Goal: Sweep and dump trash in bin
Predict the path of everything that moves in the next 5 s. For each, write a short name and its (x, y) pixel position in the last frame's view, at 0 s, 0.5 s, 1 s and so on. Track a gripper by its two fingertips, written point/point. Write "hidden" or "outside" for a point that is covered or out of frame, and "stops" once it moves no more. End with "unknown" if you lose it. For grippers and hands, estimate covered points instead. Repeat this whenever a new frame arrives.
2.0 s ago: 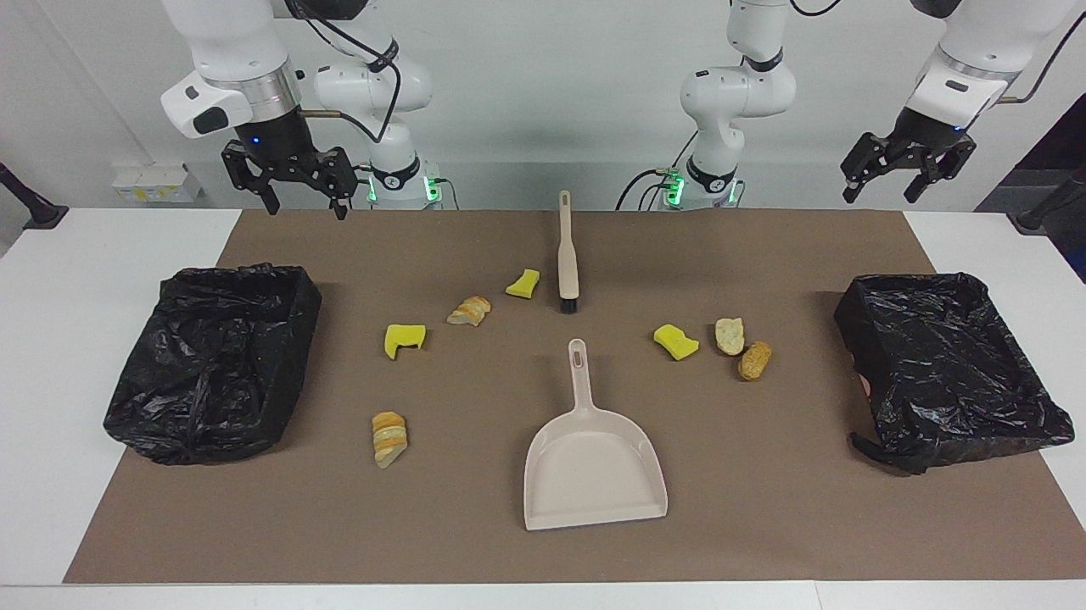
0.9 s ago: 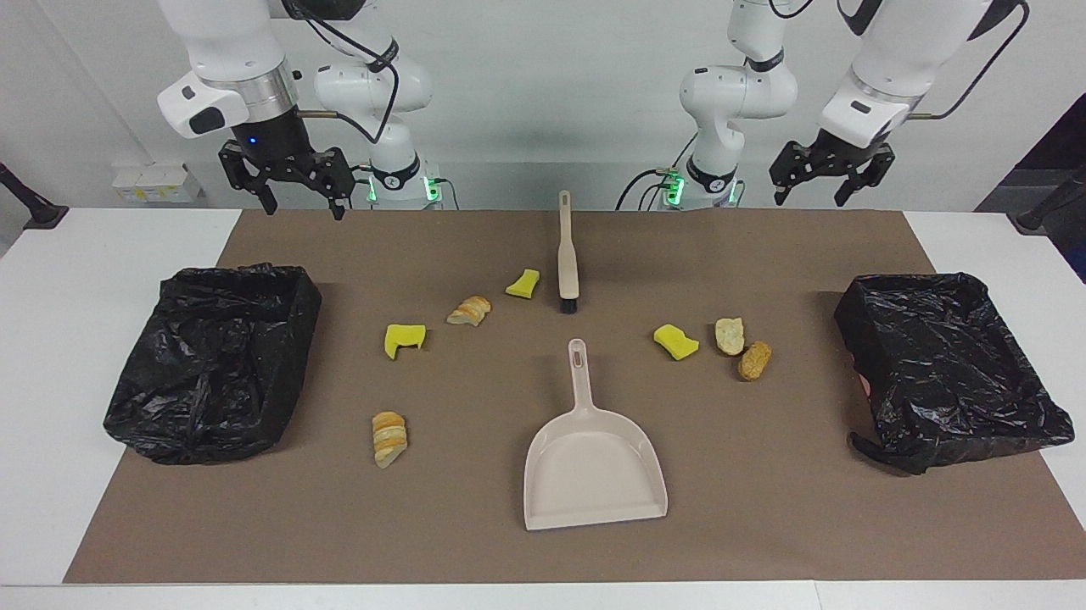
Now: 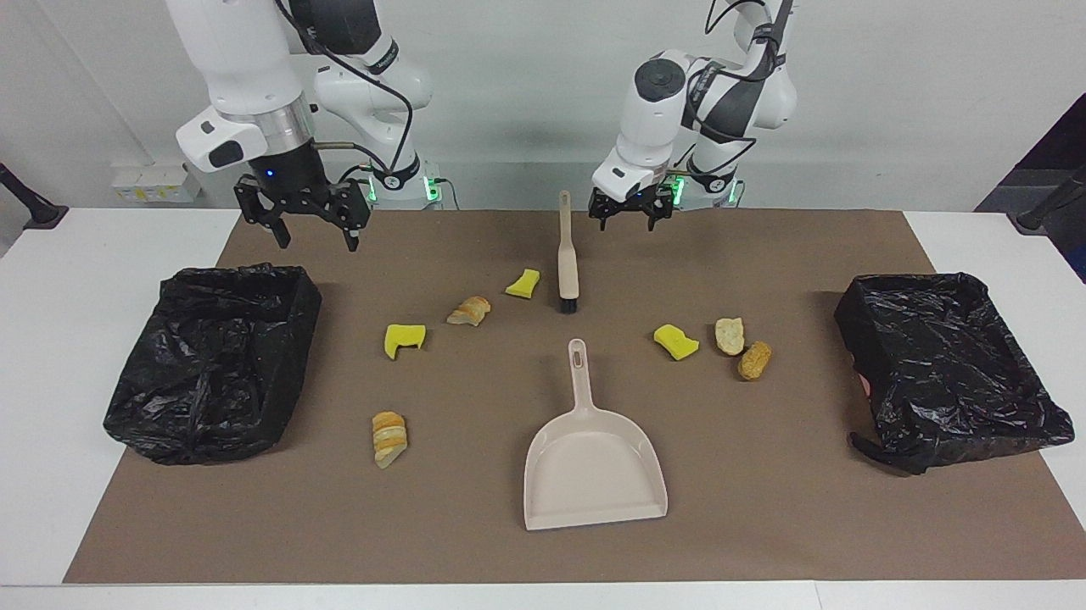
beige dustpan: (594, 457) (594, 457) (594, 457) (594, 457) (594, 457) (594, 457) (594, 457) (595, 458) (602, 459) (608, 452) (583, 424)
beige hand brush: (567, 258) (567, 258) (567, 258) (567, 258) hidden hidden hidden hidden hidden (599, 251) (601, 247)
robot's left gripper: (606, 228)/(650, 228) (558, 234)/(598, 235) (549, 228)/(588, 229) (552, 231)/(585, 232) (569, 228)/(575, 229) (579, 216)/(583, 216) (585, 223)/(590, 223) (572, 220)/(604, 221) (588, 222)/(595, 222) (591, 221)/(596, 221) (579, 219)/(609, 219)
robot's right gripper: (287, 241)/(350, 245) (342, 308)/(405, 307) (431, 337)/(490, 335) (505, 357)/(560, 354) (547, 391)/(597, 385) (558, 388)/(607, 381) (557, 390)/(601, 385) (567, 390)/(597, 386) (572, 391)/(588, 387) (560, 388)/(576, 381) (520, 377)/(531, 366)

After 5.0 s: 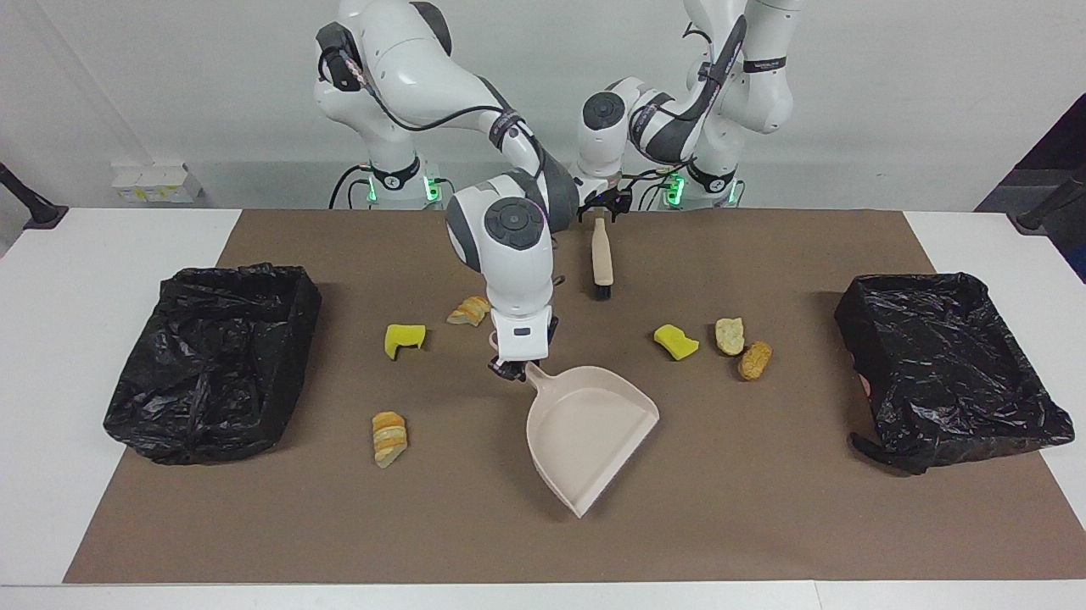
beige dustpan: (584, 427) (577, 393) (569, 371) (575, 356) (585, 351) (592, 352) stops
beige hand brush: (601, 247) (601, 247) (642, 249) (726, 275) (777, 302) (737, 321) (678, 315) (645, 306) (703, 321) (675, 334) (642, 322)
yellow sponge piece: (675, 341) (675, 341) (675, 341) (675, 341) (675, 341) (666, 339) (632, 336) (605, 339) (602, 339) (602, 339) (587, 338)
pale cut bread piece: (730, 336) (730, 336) (730, 336) (730, 336) (728, 335) (706, 333) (653, 333) (632, 335) (630, 334) (631, 334) (610, 331)
golden brown oval bread roll: (755, 359) (755, 359) (755, 359) (755, 359) (752, 360) (725, 364) (670, 370) (655, 374) (653, 374) (643, 369) (614, 365)
robot's left gripper: (579, 219)/(609, 219) (590, 220)/(600, 220) (625, 217)/(636, 215) (713, 237)/(724, 234) (755, 278)/(766, 275) (715, 290)/(726, 288) (651, 284)/(662, 283) (619, 272)/(631, 273) (692, 280)/(704, 280) (668, 301)/(680, 302) (618, 281)/(630, 282)
robot's right gripper: (523, 379)/(535, 368) (512, 364)/(519, 351) (505, 350)/(509, 336) (511, 345)/(512, 331) (525, 347)/(525, 333) stops

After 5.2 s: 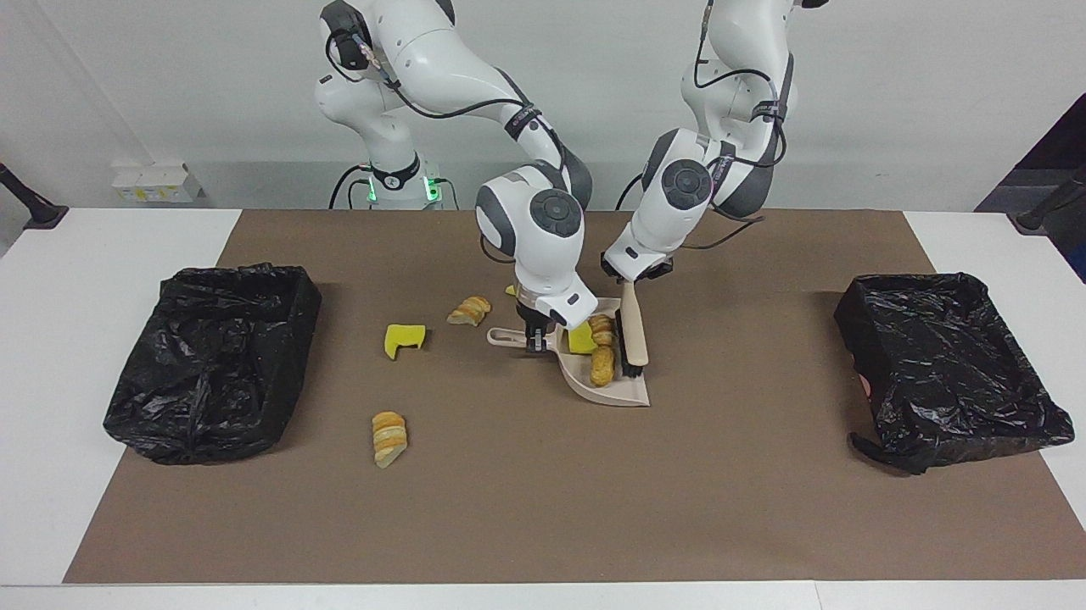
beige dustpan: (596, 351) (596, 351) (569, 352) (507, 341) (401, 342) (268, 335) (200, 335) (169, 335) (176, 330) (168, 324) (144, 315)
beige hand brush: (631, 317) (671, 302) (659, 270) (609, 258) stops
yellow sponge piece: (580, 337) (580, 337) (557, 337) (498, 327) (393, 327) (265, 316) (206, 313) (184, 311) (188, 305) (183, 303) (169, 301)
pale cut bread piece: (601, 330) (604, 332) (582, 334) (527, 322) (428, 324) (302, 318) (240, 319) (213, 325) (216, 319) (216, 317) (205, 316)
golden brown oval bread roll: (602, 364) (606, 366) (581, 369) (520, 359) (410, 363) (266, 352) (189, 348) (152, 349) (159, 343) (190, 357) (232, 385)
robot's left gripper: (621, 281)/(632, 281) (661, 247)/(673, 245) (639, 229)/(651, 228) (594, 228)/(605, 227) (588, 235)/(599, 235) (582, 238)/(606, 236) (609, 263)/(648, 256) (683, 286)/(723, 278) (769, 268)/(812, 264) (804, 230)/(853, 226) (824, 215)/(876, 213)
robot's right gripper: (531, 351)/(530, 338) (530, 353)/(529, 339) (499, 349)/(500, 335) (437, 338)/(439, 324) (323, 340)/(328, 325) (174, 315)/(185, 302) (118, 300)/(137, 290) (122, 272)/(142, 264) (120, 265)/(139, 257) (111, 260)/(131, 251) (74, 240)/(96, 233)

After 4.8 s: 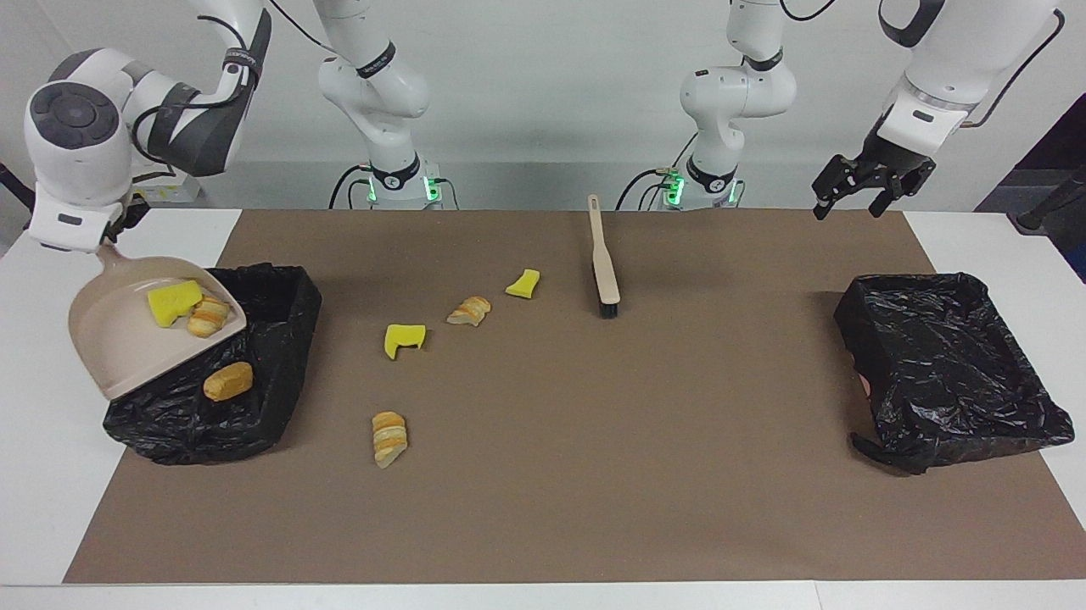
beige dustpan: (149, 317) (135, 312) (123, 315) (114, 316) (126, 324) (122, 325) (125, 322) (165, 324) (204, 340) (401, 410) (427, 416)
yellow sponge piece: (173, 302) (162, 300) (168, 319) (174, 320) (187, 325) (185, 325) (199, 349) hidden hidden (199, 349) (199, 349)
pale cut bread piece: (209, 317) (199, 315) (233, 343) (238, 346) (238, 346) (238, 346) (238, 346) (238, 346) hidden (238, 346) (238, 346)
robot's right gripper: (88, 248)/(109, 240) (60, 237)/(82, 229) (50, 250)/(72, 241) (35, 249)/(56, 238) (50, 258)/(70, 245) (59, 262)/(75, 248) (49, 253)/(64, 238) (109, 265)/(127, 253) (226, 292)/(247, 284) (371, 326)/(391, 322) (475, 350)/(493, 348)

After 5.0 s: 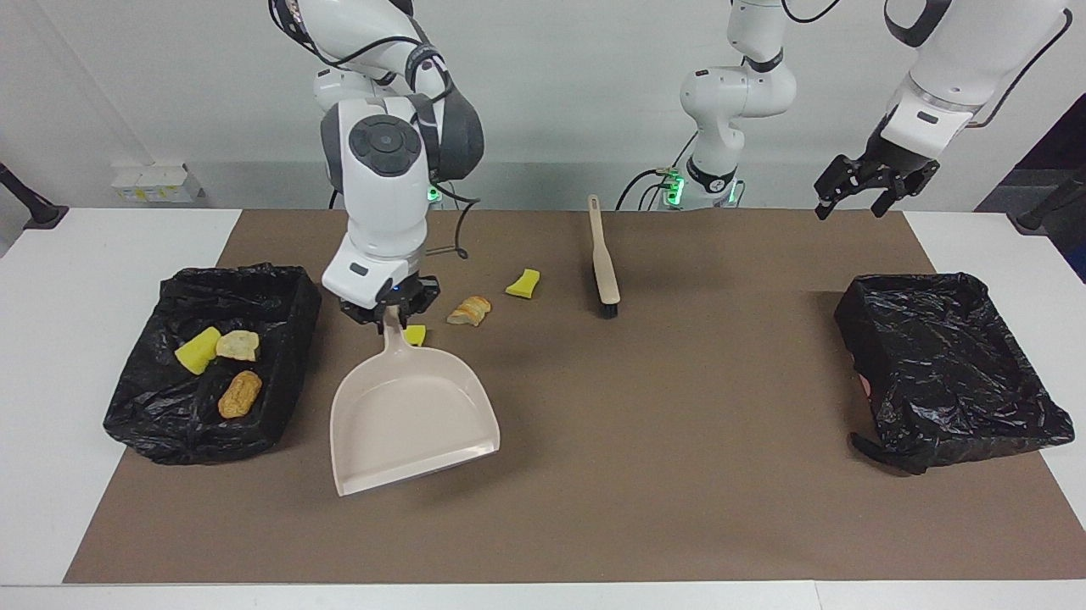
beige dustpan: (412, 415) (576, 428) (610, 426) (617, 428) stops
robot's left gripper: (824, 216)/(876, 213) (824, 216)/(876, 213) (824, 216)/(876, 213) (824, 216)/(876, 213) (824, 216)/(875, 213) (824, 216)/(875, 213) (824, 216)/(875, 213) (815, 226)/(868, 225) (801, 298)/(855, 296) (682, 348)/(734, 348) (605, 356)/(652, 357)
robot's right gripper: (466, 348)/(485, 346) (564, 352)/(581, 351) (589, 353)/(605, 352) (597, 359)/(613, 358) (601, 356)/(617, 355) (601, 359)/(617, 358) (601, 355)/(630, 353) (587, 302)/(622, 302) (578, 249)/(616, 247) (581, 226)/(614, 225) (577, 219)/(608, 218)

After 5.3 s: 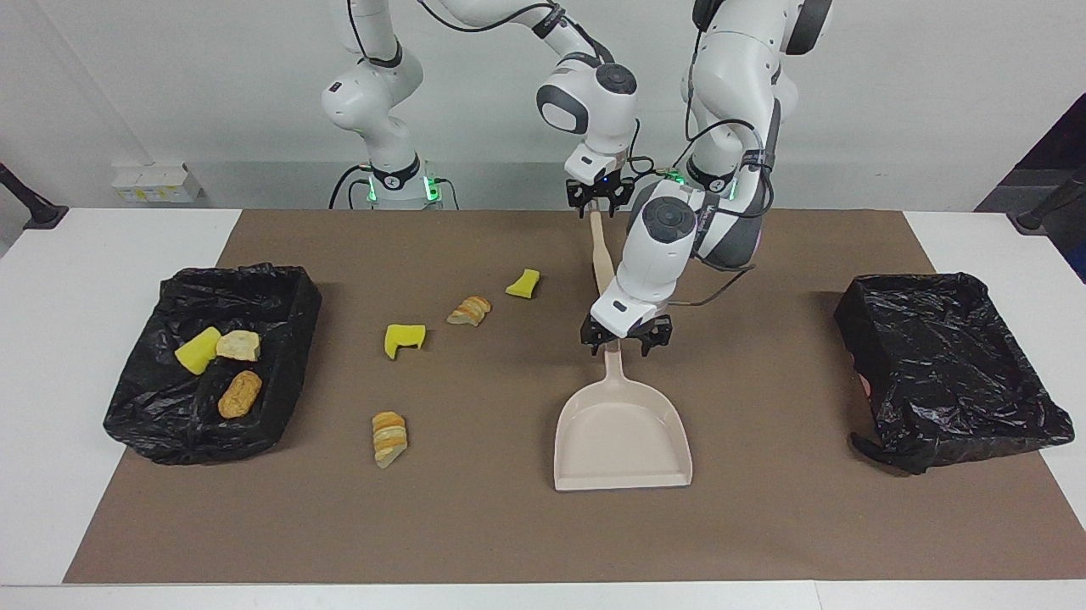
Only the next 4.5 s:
beige dustpan: (623, 429) (621, 429) (624, 433) (659, 402) (675, 364) (658, 333) (632, 317) (632, 319) stops
beige hand brush: (602, 263) (602, 263) (594, 264) (569, 259) (539, 247) (531, 246) (544, 271) (561, 300) (580, 296) (599, 289)
small yellow sponge piece: (524, 283) (524, 283) (524, 283) (524, 283) (524, 283) (525, 286) (535, 306) (559, 337) (589, 334) (619, 335)
robot's left gripper: (595, 352)/(641, 352) (605, 354)/(630, 355) (639, 361)/(655, 366) (711, 338)/(725, 348) (747, 320)/(757, 333) (721, 293)/(728, 305) (696, 290)/(701, 302) stops
robot's right gripper: (582, 216)/(610, 215) (589, 219)/(600, 219) (588, 220)/(599, 220) (572, 212)/(584, 213) (560, 202)/(570, 207) (558, 206)/(566, 212) (570, 236)/(579, 242) (579, 254)/(590, 257) (588, 247)/(599, 247) (583, 238)/(595, 236)

